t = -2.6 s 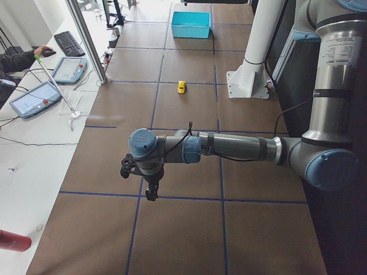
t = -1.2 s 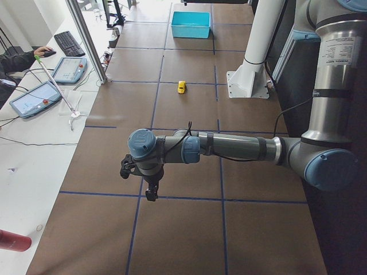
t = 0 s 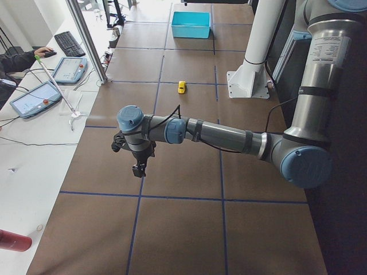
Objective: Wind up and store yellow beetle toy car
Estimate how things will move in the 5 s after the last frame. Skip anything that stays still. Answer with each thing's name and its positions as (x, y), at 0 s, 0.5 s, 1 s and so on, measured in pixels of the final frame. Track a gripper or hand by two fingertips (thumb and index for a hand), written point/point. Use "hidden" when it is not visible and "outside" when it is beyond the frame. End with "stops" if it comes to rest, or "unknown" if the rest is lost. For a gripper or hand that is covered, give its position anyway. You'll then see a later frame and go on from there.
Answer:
human hand: (45, 55)/(53, 50) (45, 55)/(53, 50) (50, 51)/(57, 46) (56, 44)/(64, 39) (60, 41)/(67, 36) (58, 42)/(66, 38) (49, 50)/(58, 46) (45, 53)/(55, 50) (51, 49)/(61, 45) (59, 44)/(67, 40) (63, 41)/(71, 37)
robot's left gripper: (141, 161)/(151, 145) (140, 129)/(152, 117) (152, 95)/(165, 88) (166, 66)/(179, 60) (175, 57)/(188, 52) (176, 58)/(189, 58) (174, 66)/(187, 68) (175, 75)/(187, 77) (175, 80)/(187, 81) (175, 82)/(187, 83) (176, 83)/(188, 84)

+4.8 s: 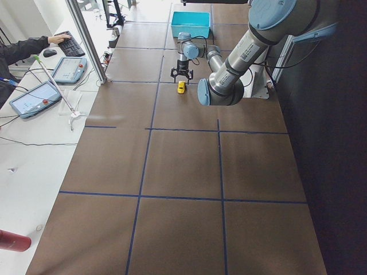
yellow beetle toy car: (182, 87) (182, 88) (181, 84) (180, 80) (180, 76) (182, 77) (182, 78) (181, 79) (182, 80) stops
human hand: (63, 41)/(71, 37) (63, 41)/(71, 37) (52, 48)/(61, 44) (44, 53)/(53, 50) (44, 52)/(54, 49) (45, 49)/(55, 46) (52, 48)/(62, 45) (60, 47)/(69, 45) (36, 47)/(41, 43) (21, 47)/(24, 42) outside
robot's left gripper: (175, 82)/(187, 84) (177, 83)/(189, 85) (180, 83)/(187, 84) (176, 77)/(183, 78) (177, 72)/(184, 72) (179, 72)/(186, 72) (179, 74)/(185, 74) (178, 75)/(185, 75) (178, 76)/(185, 76) stops

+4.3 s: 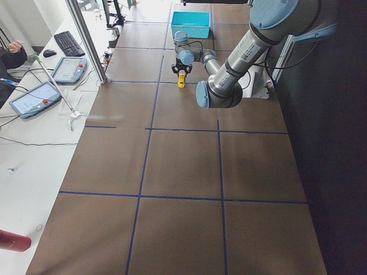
yellow beetle toy car: (182, 81) (182, 82) (182, 83) (183, 84) (183, 86) (183, 87) (183, 89) (183, 91) (183, 93) (184, 95) hidden
robot's left gripper: (179, 77)/(185, 76) (179, 78)/(185, 78) (179, 79)/(186, 79) (180, 80)/(186, 80) (180, 81)/(187, 81) (180, 83)/(187, 83) (181, 85)/(188, 85) (180, 87)/(187, 87) (180, 89)/(187, 89) (181, 91)/(188, 91) (181, 92)/(188, 92)

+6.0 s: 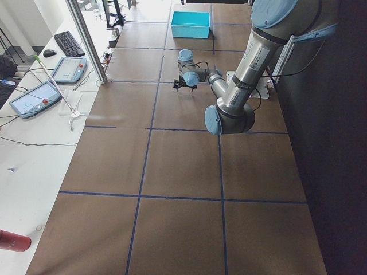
robot's left gripper: (178, 91)/(191, 91) (178, 91)/(191, 91) (178, 91)/(191, 92) (174, 91)/(187, 91) (161, 102)/(175, 101) (147, 127)/(162, 121) (135, 150)/(150, 141) (141, 176)/(153, 161) (154, 199)/(160, 179) (157, 201)/(159, 179) (158, 202)/(160, 181)
robot's right gripper: (185, 7)/(185, 1) (184, 6)/(185, 1) (184, 6)/(184, 1) (184, 5)/(184, 0) (182, 5)/outside (180, 13)/(177, 8) (184, 21)/(178, 17) (187, 24)/(178, 22) (192, 32)/(181, 30) (193, 35)/(183, 35) (195, 38)/(184, 38)

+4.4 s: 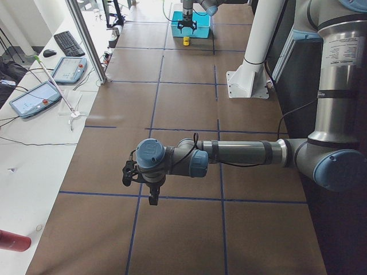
yellow beetle toy car: (186, 41) (186, 41) (186, 41) (186, 41) (187, 41) (187, 41) (188, 38) (188, 33) (188, 30) (189, 26) (189, 23)
robot's left gripper: (156, 200)/(159, 179) (158, 202)/(160, 181) (159, 203)/(161, 182) (159, 204)/(161, 182) (158, 204)/(161, 182) (159, 204)/(161, 182) (159, 204)/(161, 183) (159, 205)/(161, 184) stops
robot's right gripper: (193, 35)/(183, 34) (195, 38)/(184, 38) (194, 38)/(184, 38) (194, 39)/(183, 38) (194, 40)/(184, 40) (194, 42)/(184, 42) (191, 42)/(185, 42) (190, 36)/(185, 36) (192, 24)/(187, 23) (194, 21)/(189, 21) (193, 25)/(188, 24)

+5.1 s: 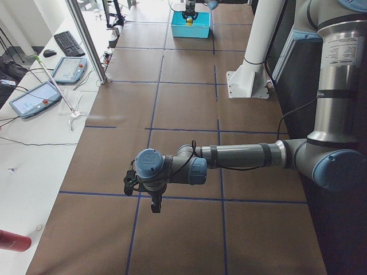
robot's right gripper: (193, 25)/(188, 25) (194, 28)/(189, 27) (193, 29)/(188, 29) (194, 29)/(187, 28) (195, 22)/(185, 20) (195, 7)/(187, 4) (197, 0)/outside outside stops

